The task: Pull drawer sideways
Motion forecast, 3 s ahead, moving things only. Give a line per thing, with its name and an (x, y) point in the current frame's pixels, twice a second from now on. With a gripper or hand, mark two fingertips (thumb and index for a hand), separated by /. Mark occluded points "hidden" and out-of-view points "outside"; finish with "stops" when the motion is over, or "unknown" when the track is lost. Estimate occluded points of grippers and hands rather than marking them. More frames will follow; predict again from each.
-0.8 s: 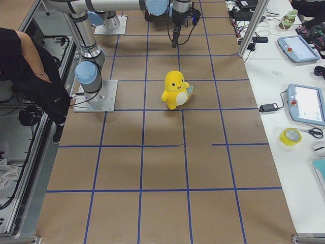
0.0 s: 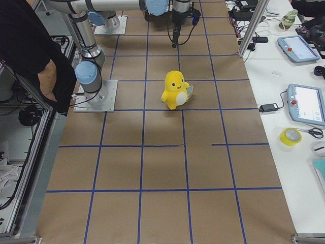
bystander's hand: (55, 98)/(57, 102) (49, 72)/(49, 75) (48, 66)/(47, 70) (49, 74)/(49, 78) (50, 82)/(51, 86) (46, 89)/(47, 92) (40, 95)/(41, 99)
robot's left gripper: outside/(173, 1) outside outside stops

